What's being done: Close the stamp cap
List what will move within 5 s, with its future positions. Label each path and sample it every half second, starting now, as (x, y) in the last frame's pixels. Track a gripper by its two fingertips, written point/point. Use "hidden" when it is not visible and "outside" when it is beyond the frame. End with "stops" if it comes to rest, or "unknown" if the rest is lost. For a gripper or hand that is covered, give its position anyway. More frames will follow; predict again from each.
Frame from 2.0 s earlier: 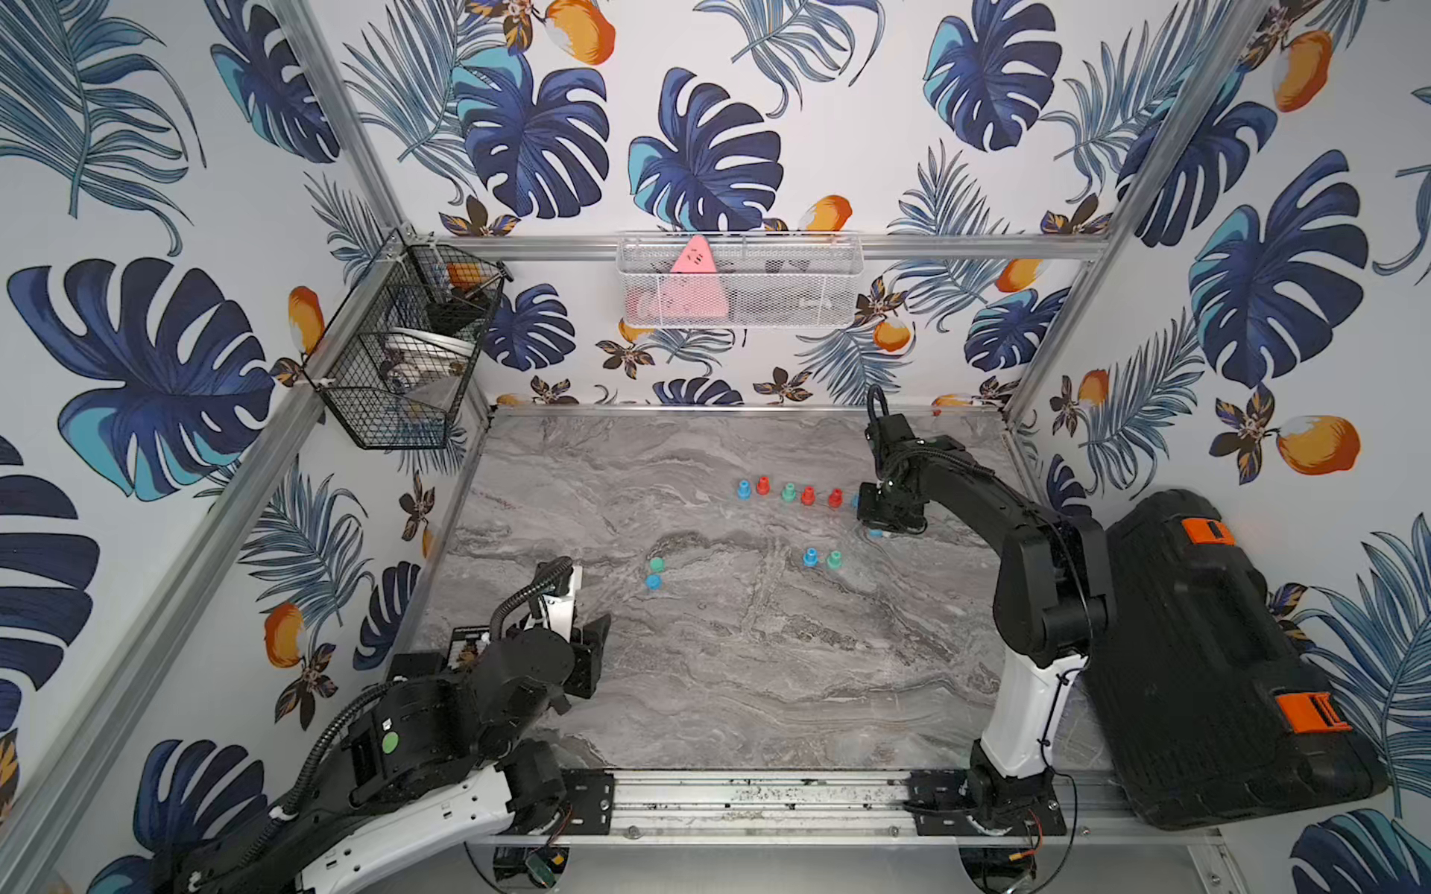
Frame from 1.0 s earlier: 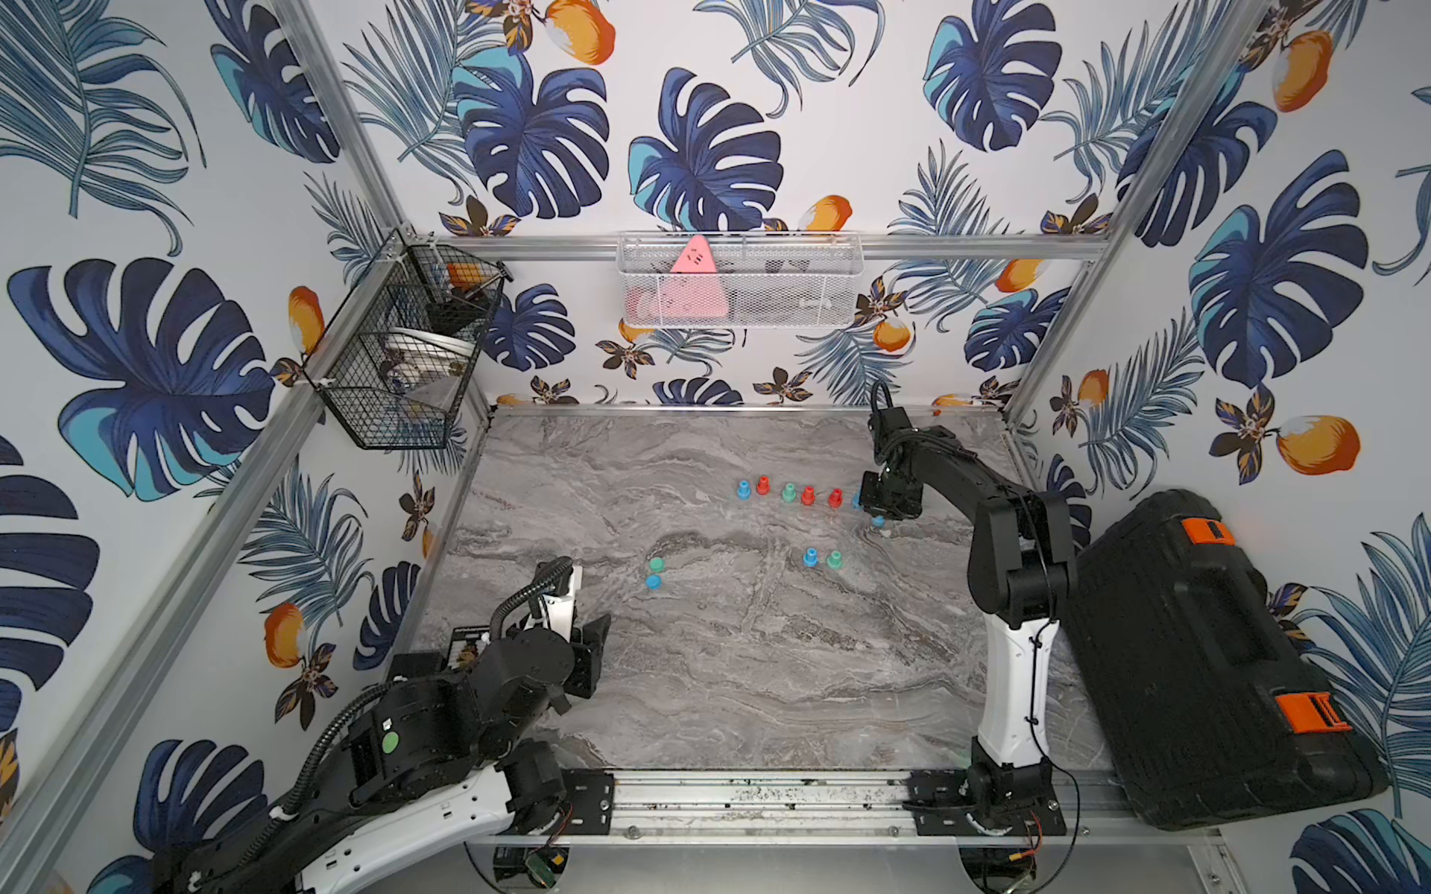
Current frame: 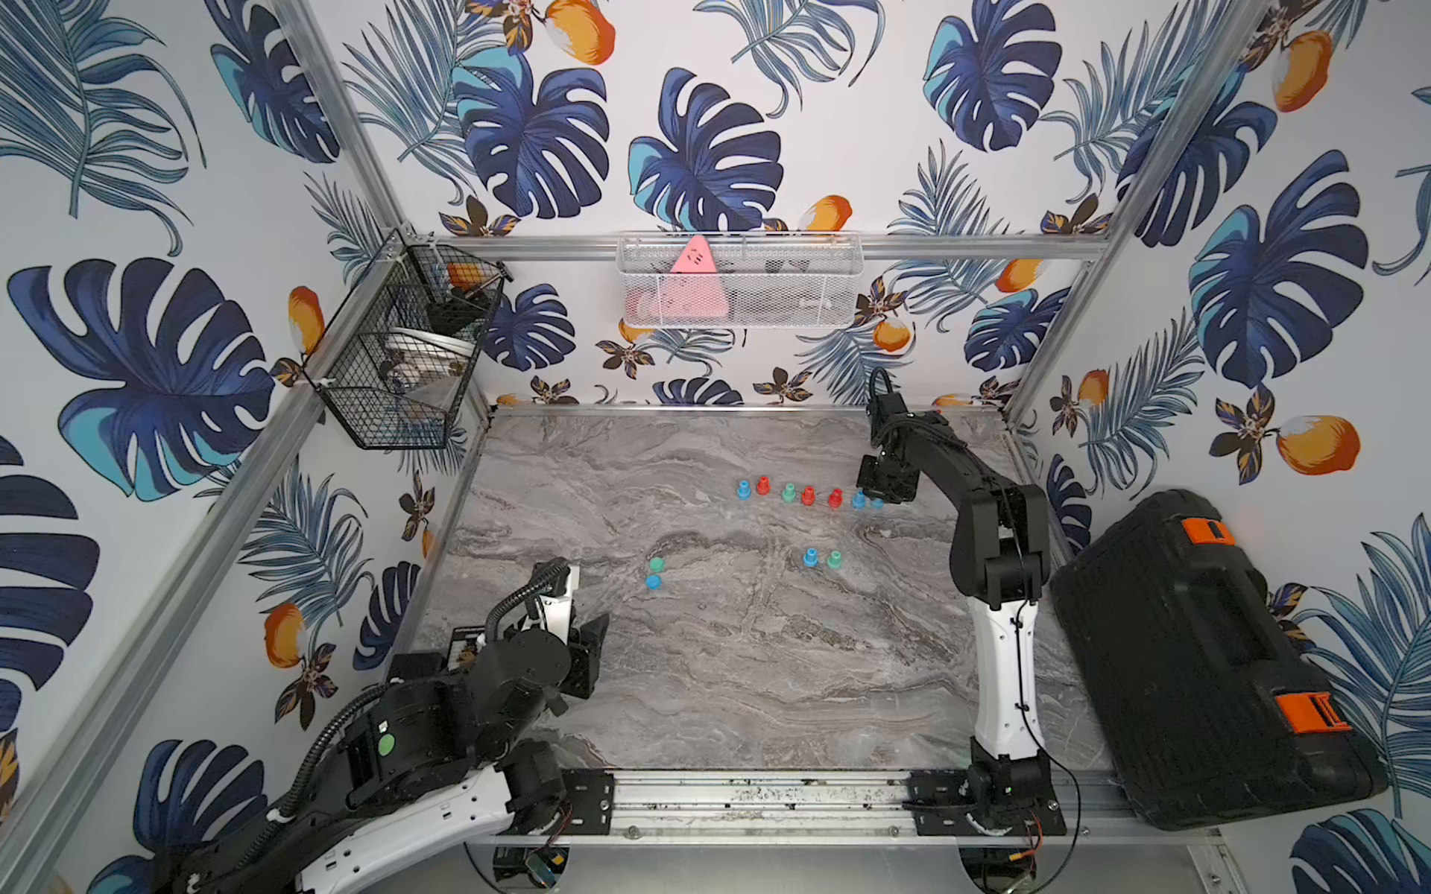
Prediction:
robot's left gripper: (577, 611)/(609, 619) (576, 611)/(608, 619) (577, 611)/(609, 619) (580, 611)/(612, 619) (586, 612)/(617, 620) (599, 603)/(632, 611) (655, 578)/(686, 584) (661, 565)/(687, 564) (668, 557)/(692, 553) (657, 557)/(681, 552) (654, 558)/(677, 553)
robot's right gripper: (873, 496)/(885, 499) (871, 483)/(890, 488) (874, 489)/(896, 494) (881, 567)/(905, 572) (913, 568)/(943, 574) (918, 596)/(947, 602) (919, 592)/(948, 598) (917, 592)/(946, 598) (909, 596)/(937, 601) (896, 607)/(924, 609) (900, 604)/(929, 607)

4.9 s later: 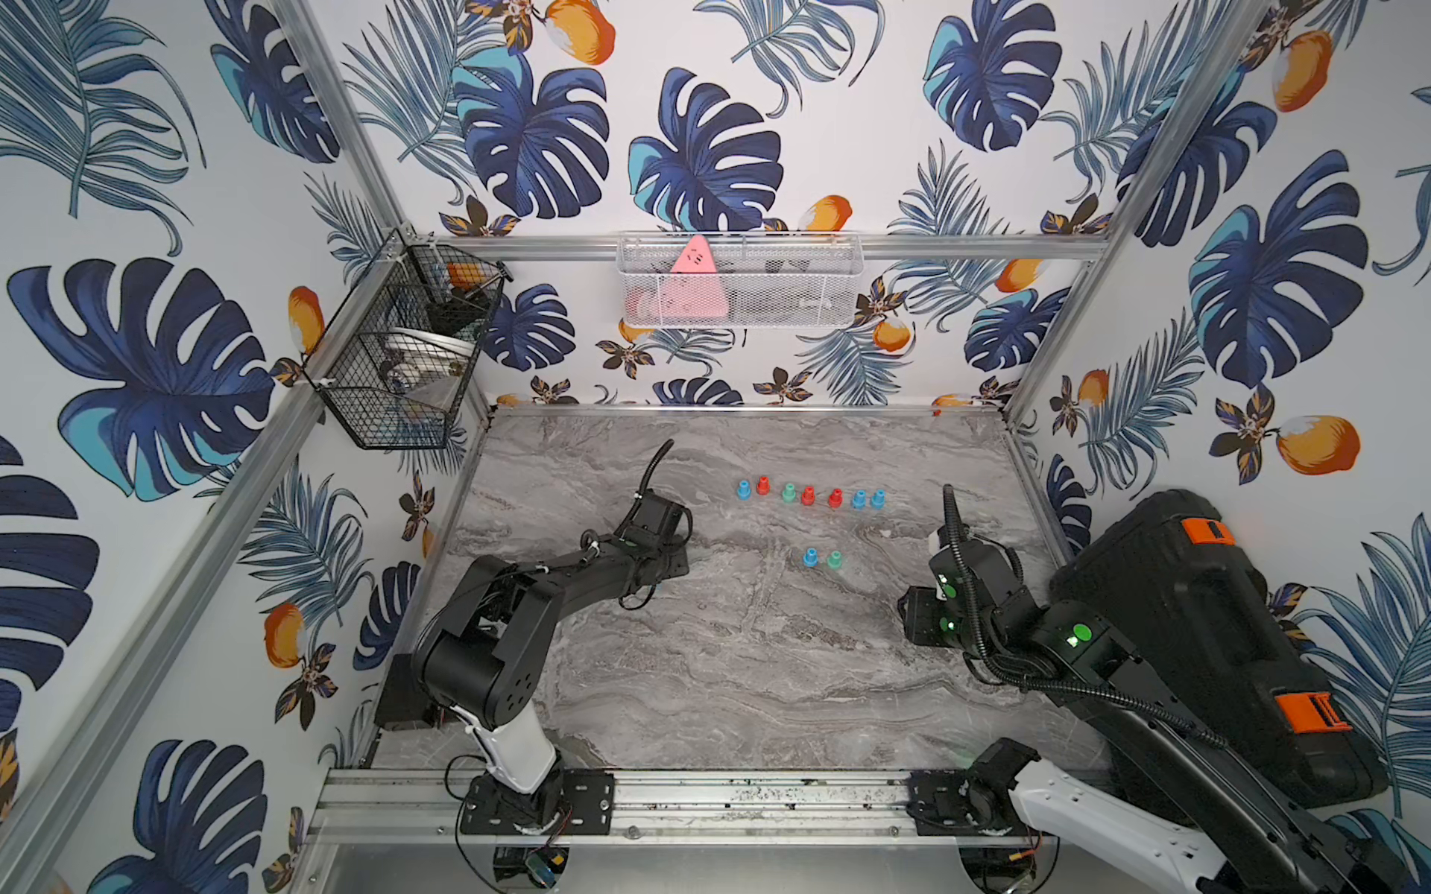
robot's left gripper: (655, 559)/(678, 554) (654, 557)/(677, 552) (659, 557)/(681, 553) (682, 564)/(704, 562) (720, 573)/(743, 573) (751, 579)/(774, 582) (757, 581)/(782, 585) (747, 574)/(773, 580) (681, 572)/(711, 581) (607, 607)/(640, 618) (603, 607)/(635, 618)
robot's right gripper: (899, 604)/(928, 607) (900, 603)/(929, 606) (901, 603)/(930, 605) (903, 602)/(931, 605) (904, 601)/(933, 604) (905, 601)/(934, 603) (905, 600)/(934, 603) (906, 599)/(935, 602) (895, 604)/(925, 607) (860, 572)/(885, 576) (835, 549)/(858, 551)

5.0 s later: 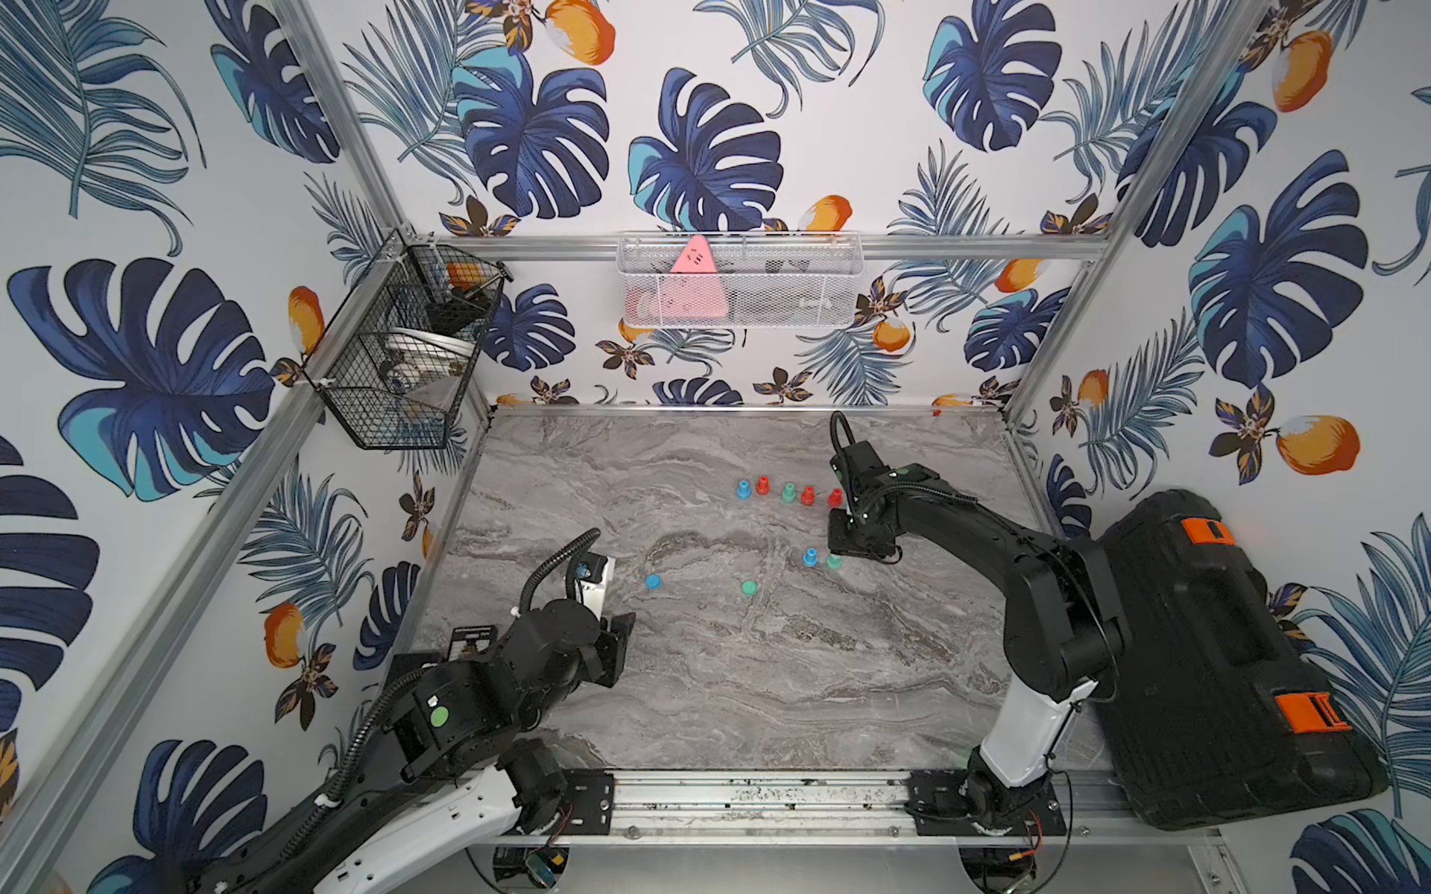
robot's right gripper: (835, 549)/(858, 551) (830, 553)/(850, 555) (829, 555)/(846, 556) (830, 555)/(840, 556) (817, 545)/(827, 545) (776, 559)/(786, 558) (753, 575)/(763, 573) (745, 580)/(754, 578) stops

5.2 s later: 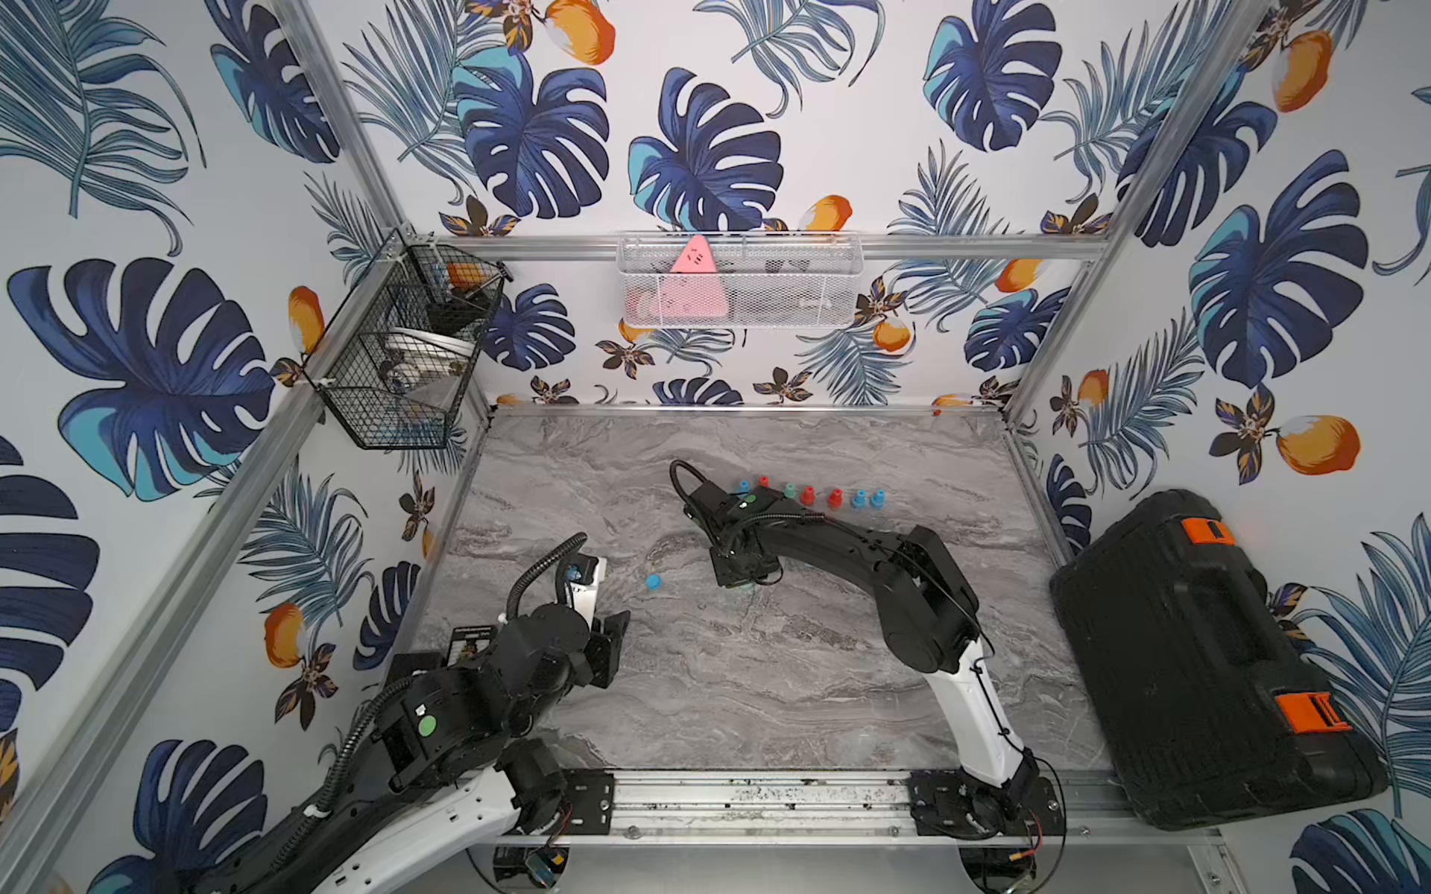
green stamp cap: (749, 586) (760, 568) (841, 516) (881, 532) (892, 542) (899, 541) (901, 536) (901, 534) stops
green stamp: hidden hidden (841, 512) (881, 527) (892, 537) (899, 537) (901, 532) stops
robot's right gripper: (739, 578)/(749, 576) (755, 556)/(765, 554) (834, 508)/(844, 509) (878, 523)/(887, 524) (890, 533)/(900, 535) (899, 534)/(909, 536) (900, 528)/(910, 531) (902, 525)/(910, 528) stops

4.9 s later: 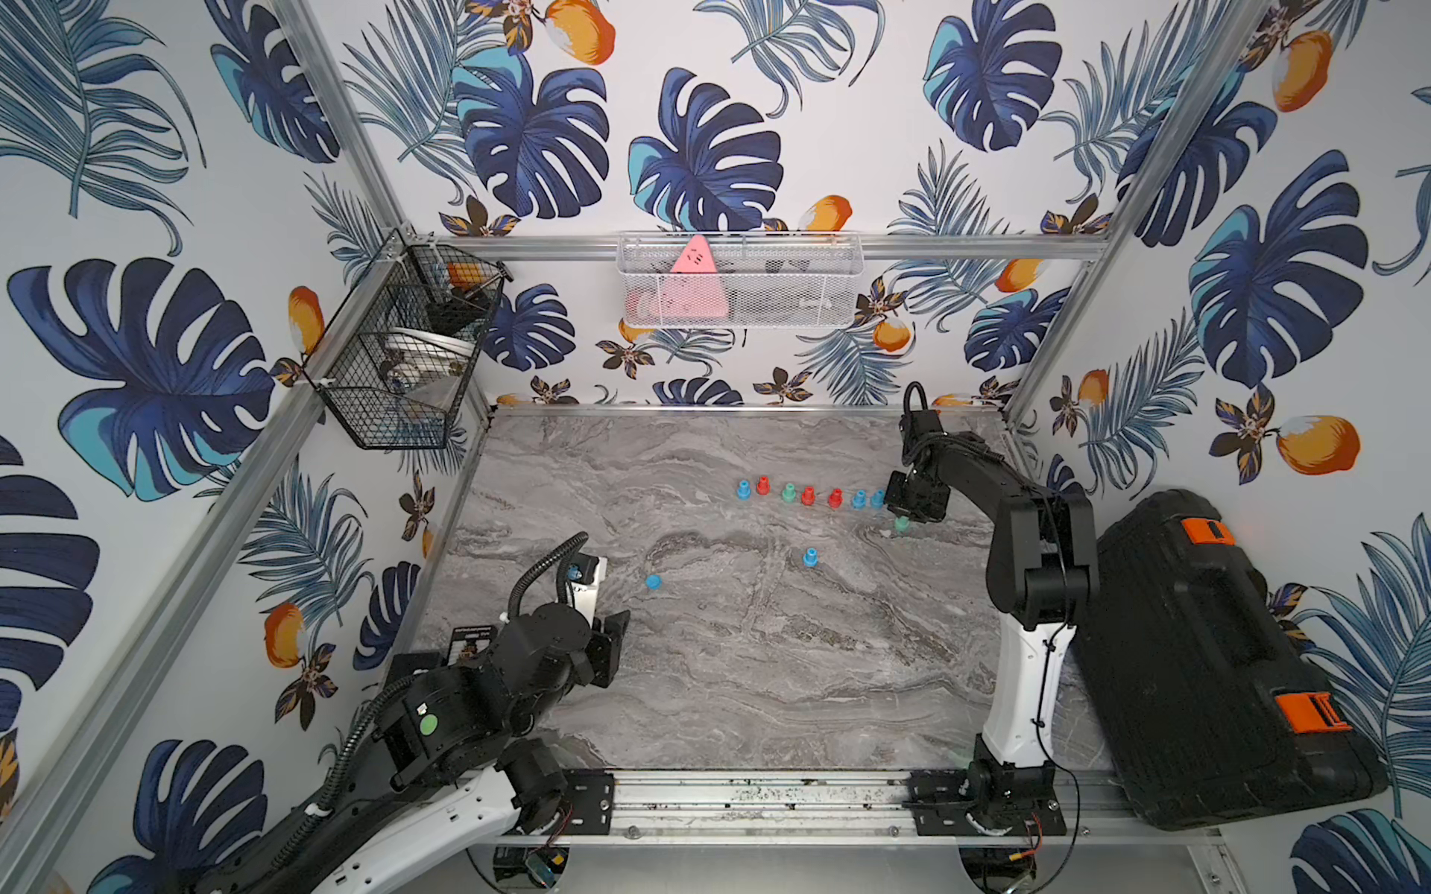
robot's left gripper: (597, 606)/(630, 616) (596, 606)/(629, 616) (596, 605)/(629, 615) (596, 605)/(629, 615) (596, 605)/(629, 615) (595, 605)/(627, 614) (595, 605)/(628, 614) (598, 605)/(631, 615) (609, 603)/(641, 612) (666, 608)/(696, 616) (660, 592)/(687, 591)
robot's right gripper: (901, 514)/(909, 517) (901, 511)/(910, 514) (899, 500)/(908, 503) (896, 495)/(904, 498) (893, 493)/(906, 498) (889, 483)/(910, 491) (885, 517)/(909, 524) (902, 548)/(930, 556) (922, 594)/(953, 602) stops

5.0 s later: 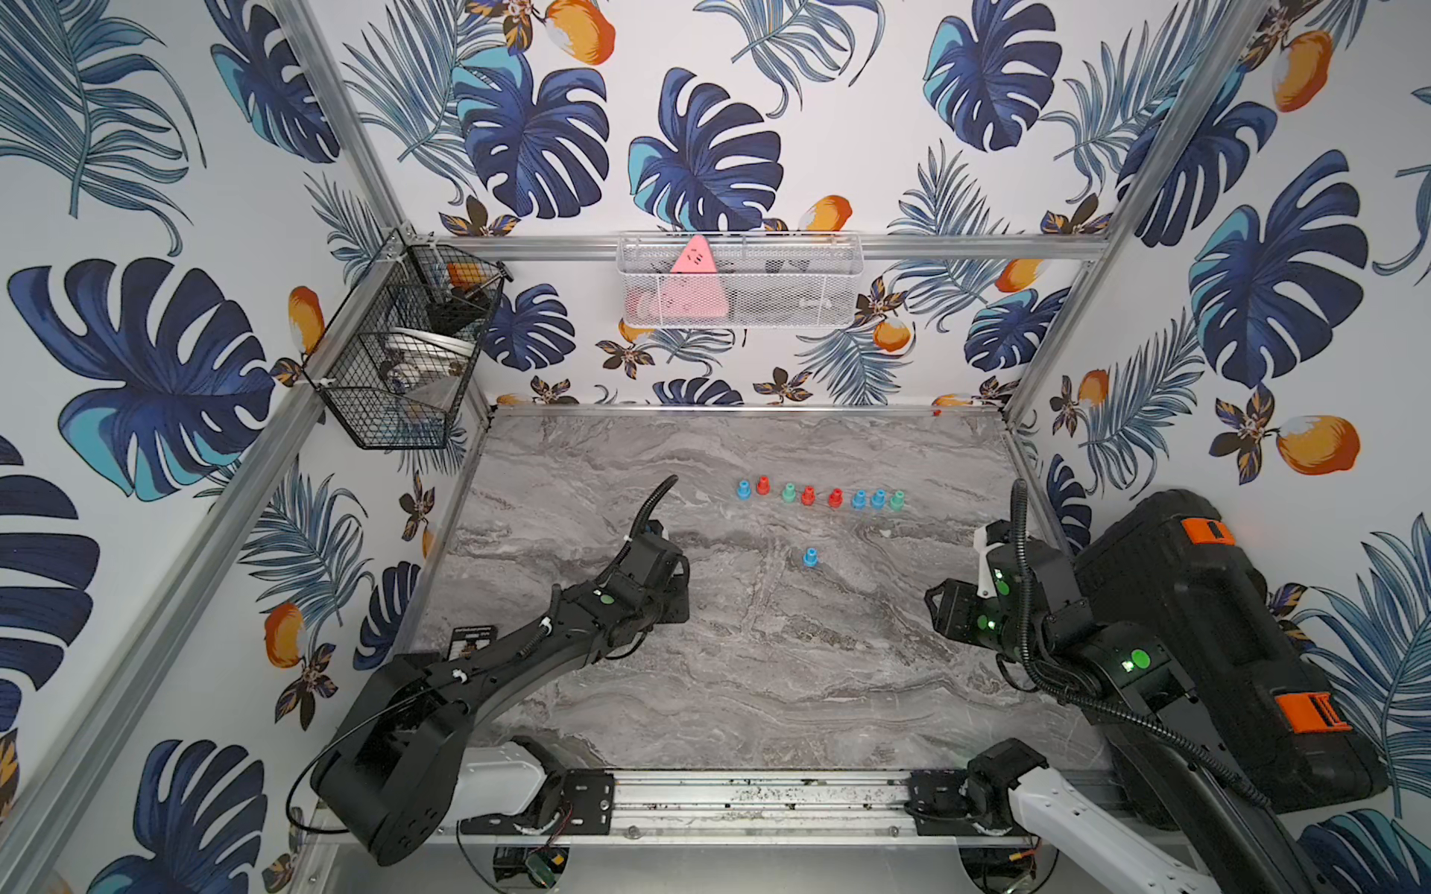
robot's left gripper: (660, 592)/(687, 591) (656, 587)/(681, 585) (655, 592)/(680, 589) (653, 595)/(678, 593) (658, 586)/(682, 584) (659, 577)/(683, 575) (651, 579)/(675, 576) (689, 587)/(712, 586) (737, 600)/(761, 602) (746, 597)/(771, 600) (744, 574)/(772, 579)
robot's right gripper: (926, 595)/(956, 603) (937, 595)/(967, 603) (960, 584)/(999, 598) (957, 569)/(997, 582) (949, 589)/(987, 600) stops

